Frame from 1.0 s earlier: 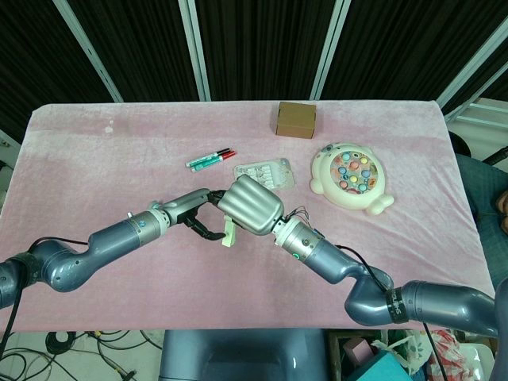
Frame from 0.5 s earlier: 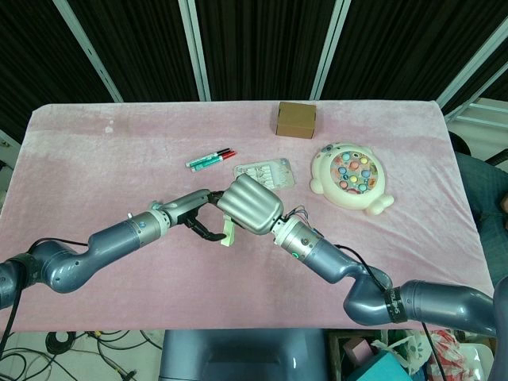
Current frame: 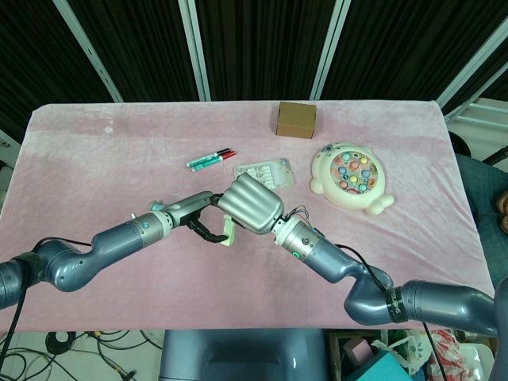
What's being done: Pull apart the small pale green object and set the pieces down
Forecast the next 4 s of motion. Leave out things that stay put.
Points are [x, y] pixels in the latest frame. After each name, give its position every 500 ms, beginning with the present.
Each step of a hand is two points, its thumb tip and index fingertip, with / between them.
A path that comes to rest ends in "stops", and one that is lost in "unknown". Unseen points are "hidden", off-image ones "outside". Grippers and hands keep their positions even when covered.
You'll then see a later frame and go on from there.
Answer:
pale green highlighter body: [229, 232] [230, 229] [231, 226] [222, 226] [199, 222] [192, 226] [193, 234] stops
pale green highlighter cap: [229, 214] [230, 214] [231, 214] [237, 206] [269, 202] [286, 231] [290, 251] stops
left robot hand: [227, 237]/[227, 216] [229, 233]/[228, 215] [229, 232]/[228, 214] [219, 233]/[220, 217] [196, 229]/[196, 215] [186, 230]/[188, 221] [187, 233]/[194, 215] [184, 234]/[197, 188] [148, 225]/[158, 174]
right robot hand: [233, 218]/[221, 207] [234, 217]/[224, 207] [235, 217]/[225, 207] [240, 205]/[234, 196] [274, 199]/[268, 192] [290, 229]/[284, 223] [296, 249]/[285, 236] [320, 244]/[297, 202] [371, 235]/[360, 183]

